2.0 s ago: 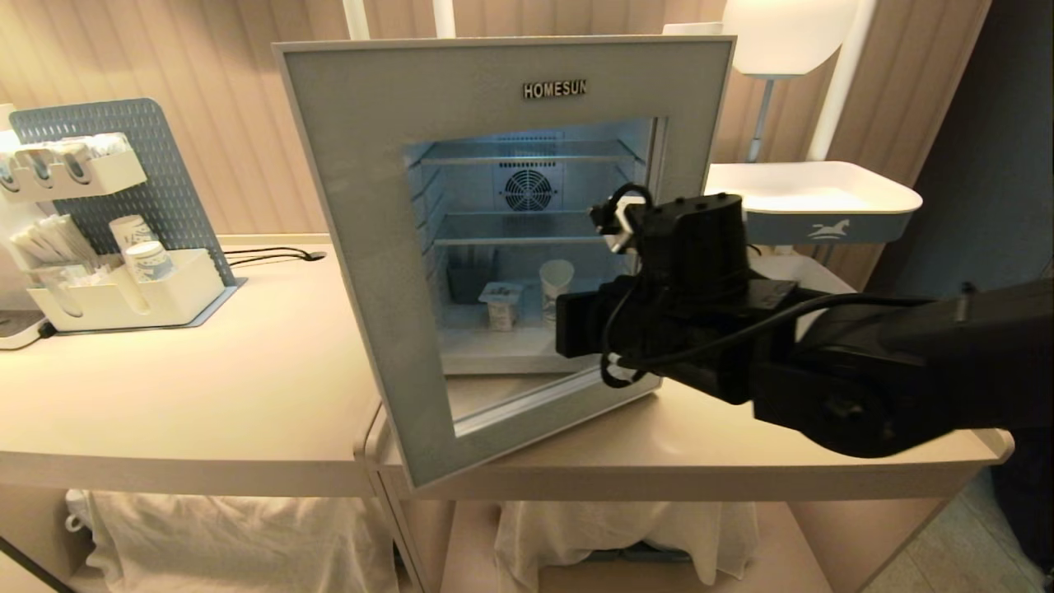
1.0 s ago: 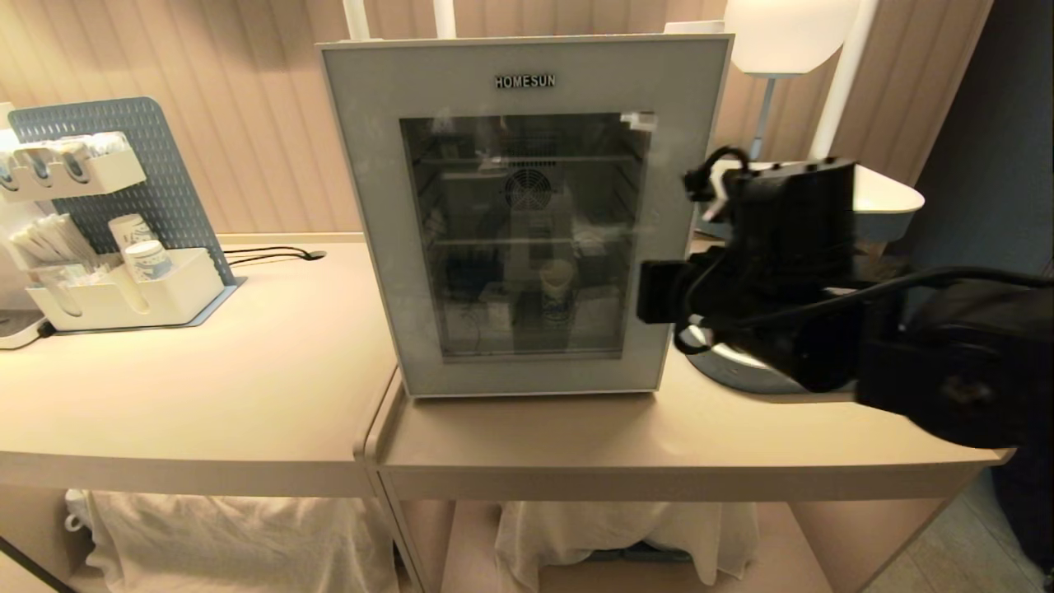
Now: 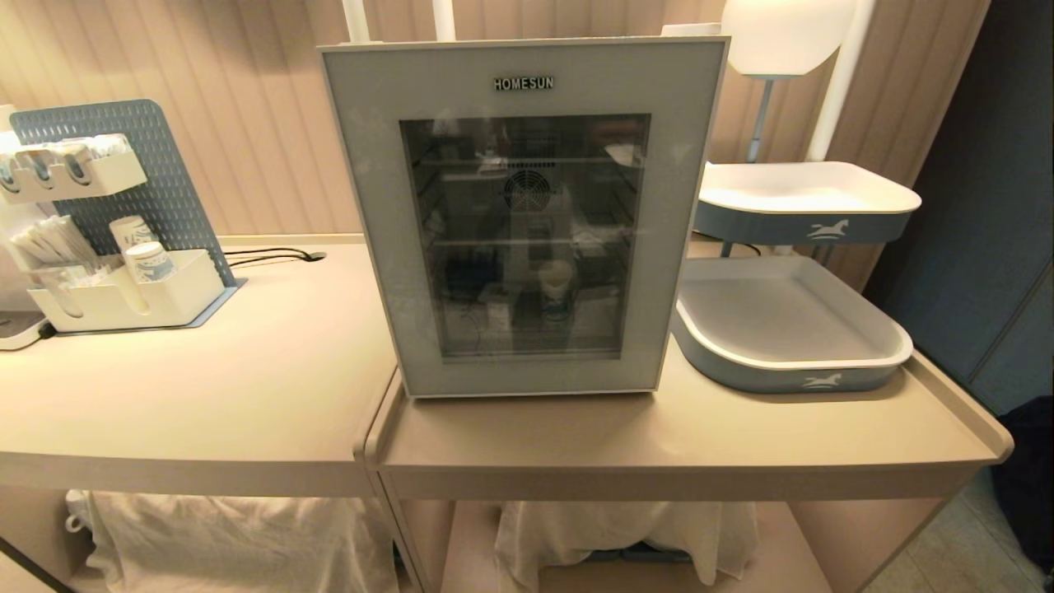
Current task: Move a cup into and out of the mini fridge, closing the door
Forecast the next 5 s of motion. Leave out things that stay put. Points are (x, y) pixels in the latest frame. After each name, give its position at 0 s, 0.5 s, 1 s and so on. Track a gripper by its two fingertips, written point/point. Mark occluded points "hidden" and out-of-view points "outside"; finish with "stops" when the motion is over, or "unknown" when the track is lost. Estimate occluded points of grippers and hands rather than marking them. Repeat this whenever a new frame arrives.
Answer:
glass mini fridge door: (529, 227) (529, 227) (529, 227) (526, 227) (520, 227) (591, 226) (649, 217) (667, 210) (659, 215) (645, 222) (634, 226)
small lidded yogurt cup: (501, 305) (501, 305) (501, 305) (498, 305) (494, 305) (545, 303) (589, 293) (603, 286) (595, 292) (584, 300) (575, 304)

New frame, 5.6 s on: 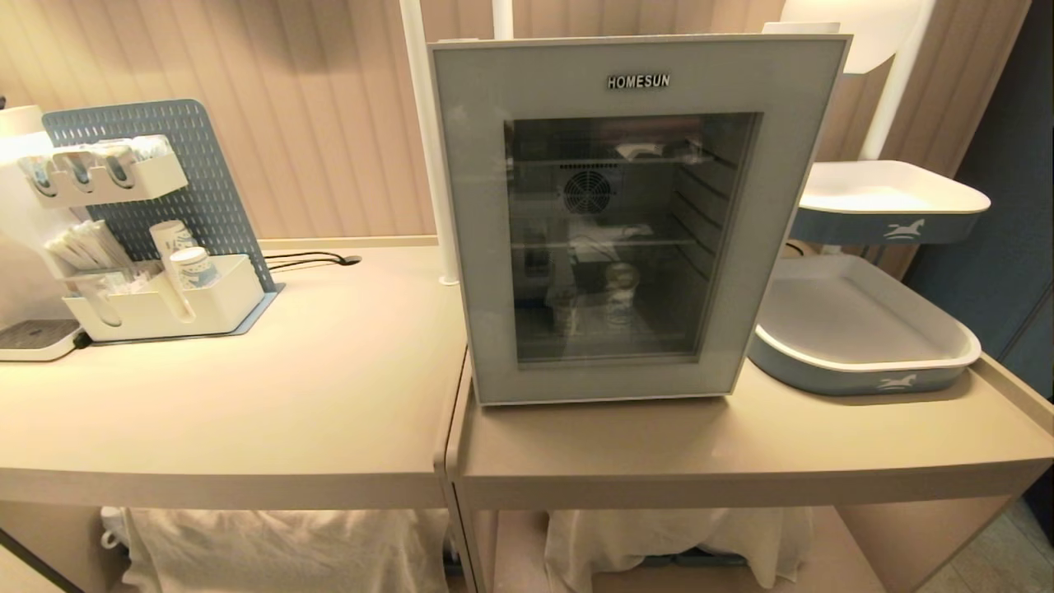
glass mini fridge door: (621, 231) (621, 231) (621, 231) (621, 231) (621, 231) (622, 230) (623, 230) (624, 229) (644, 244) (675, 266) (758, 281)
robot's left gripper: outside (149, 165)/(151, 164) (302, 222)/(288, 225) (390, 248)/(367, 264) (450, 273)/(435, 301) (456, 281)/(443, 311) (450, 272)/(446, 303) (473, 280)/(471, 312) (486, 295)/(480, 333) (511, 345)/(482, 432) (499, 511)/outside

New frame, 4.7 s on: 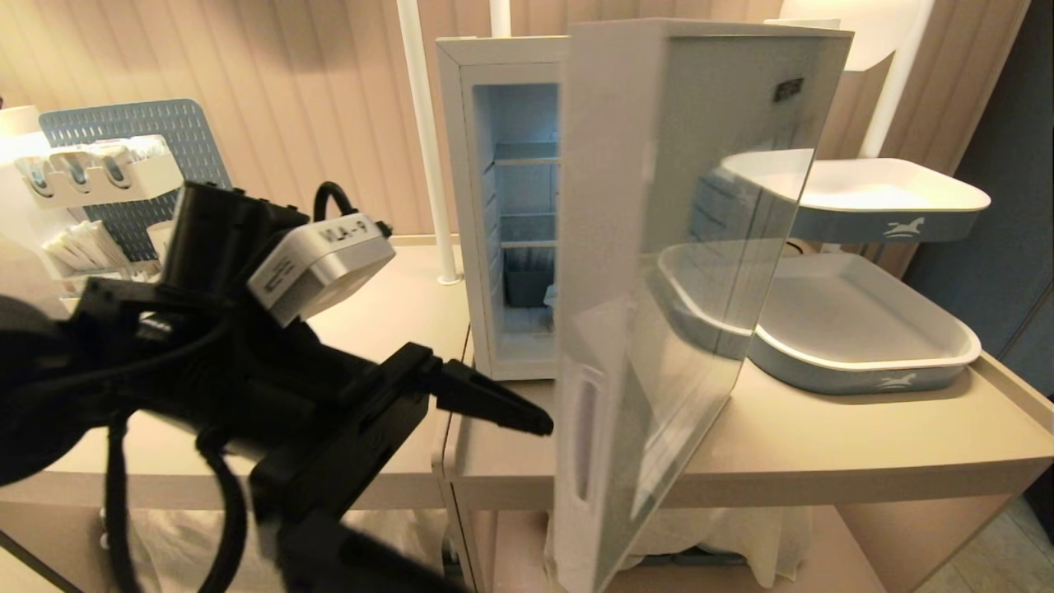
glass mini fridge door: (685, 273) (795, 284) (904, 295) (927, 270) (919, 260) (919, 259) (916, 260) (951, 258) (1008, 257) (1024, 257) (1025, 257)
small lidded yogurt cup: (565, 308) (565, 308) (565, 308) (565, 308) (565, 308) (565, 308) (564, 308) (599, 308) (659, 307) (677, 307) (681, 307)
robot's left gripper: (546, 410)/(487, 590) (411, 411)/outside (16, 300)/(64, 291) outside outside outside outside stops

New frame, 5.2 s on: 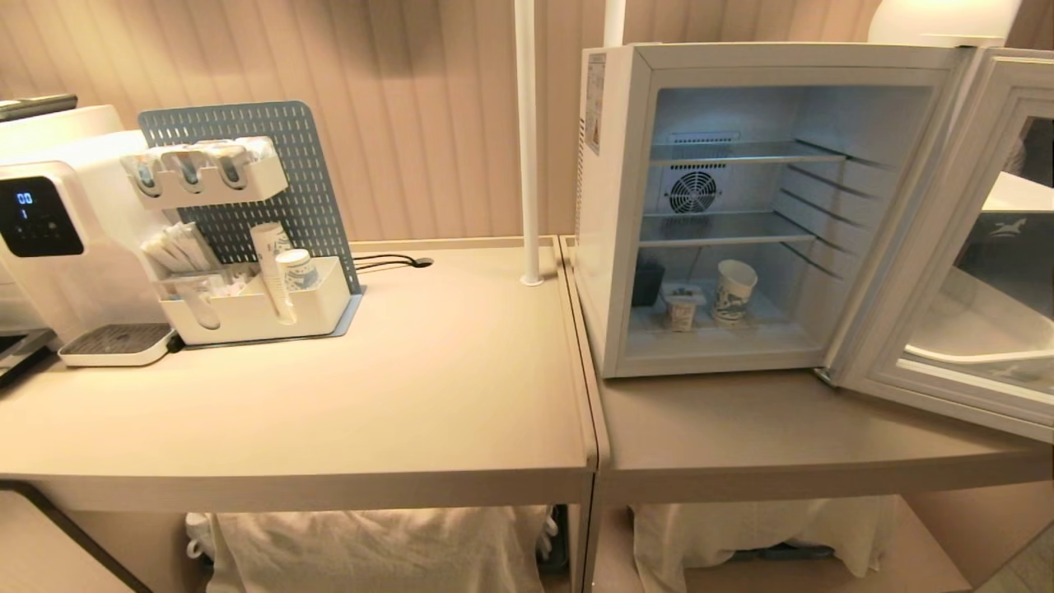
glass mini fridge door: (1026, 257) (1047, 262) stops
robot's right gripper: outside outside outside (971, 471)/(973, 471) (841, 421)/(860, 417) (742, 386)/(790, 372) (694, 368)/(751, 352) (673, 354)/(731, 341) (663, 357)/(720, 344) (661, 346)/(718, 334) (659, 338)/(715, 328)

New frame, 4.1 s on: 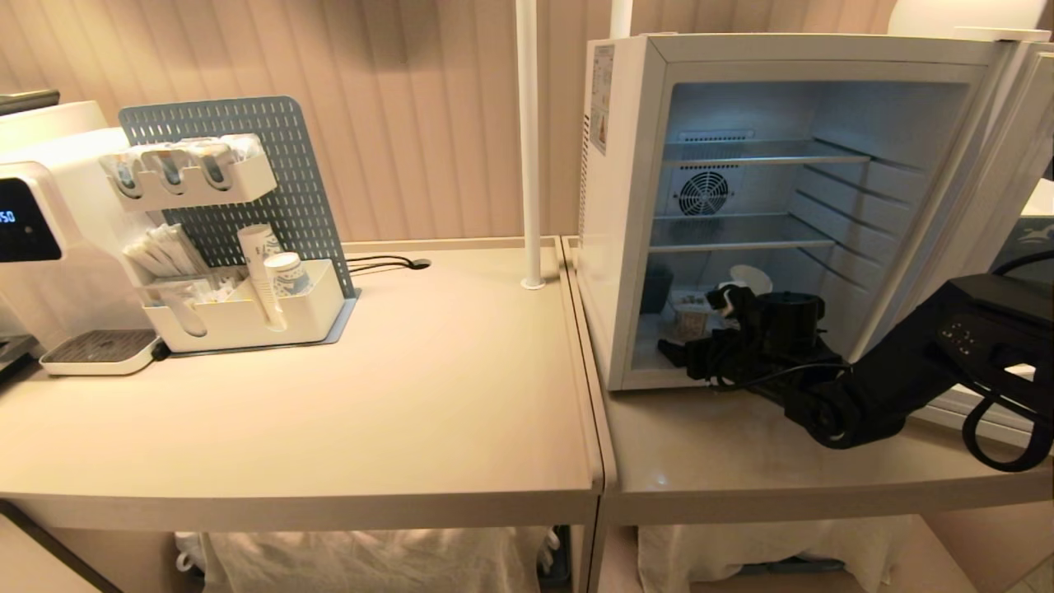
small lidded yogurt cup: (692, 316) (692, 316) (692, 316) (699, 320) (722, 329) (833, 311) (1016, 346) hidden hidden hidden hidden
robot's right gripper: (663, 354)/(719, 342) (661, 343)/(717, 331) (663, 337)/(710, 329) (681, 341)/(704, 337) (700, 352)/(725, 348) (753, 334)/(783, 329) (957, 369)/(995, 361) outside outside outside outside

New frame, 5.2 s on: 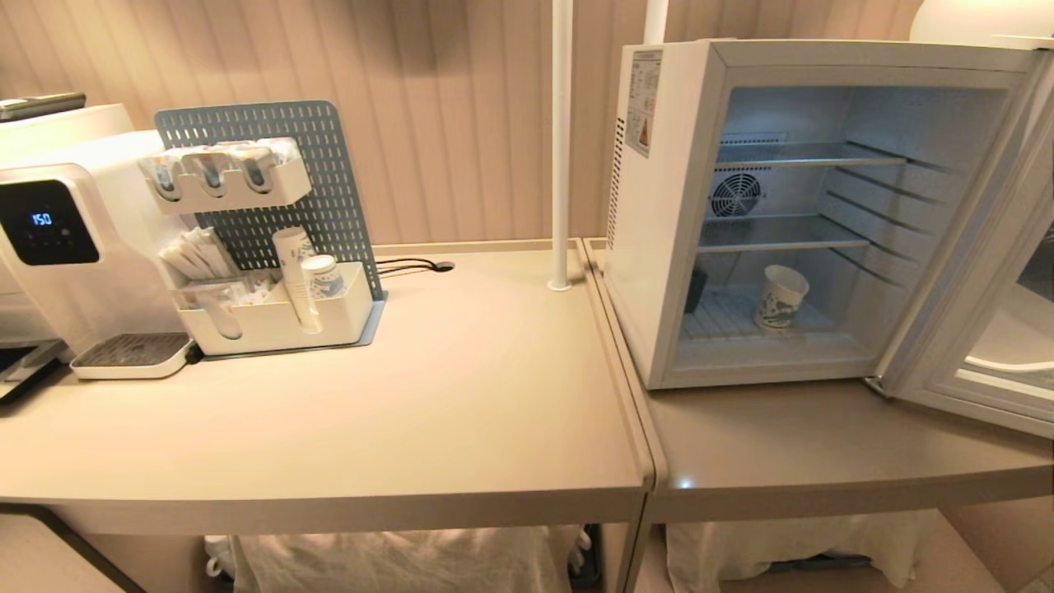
glass mini fridge door: (1052, 265) (1052, 253) (1052, 242) (1052, 241) hidden hidden hidden hidden hidden hidden hidden
small lidded yogurt cup: hidden hidden hidden hidden hidden hidden hidden (901, 339) (832, 343) (778, 344) (779, 338)
robot's right gripper: outside outside outside outside outside outside (1043, 398)/outside (824, 373)/(853, 375) (773, 363)/(801, 365) (765, 368)/(790, 369) (760, 372)/(785, 372)

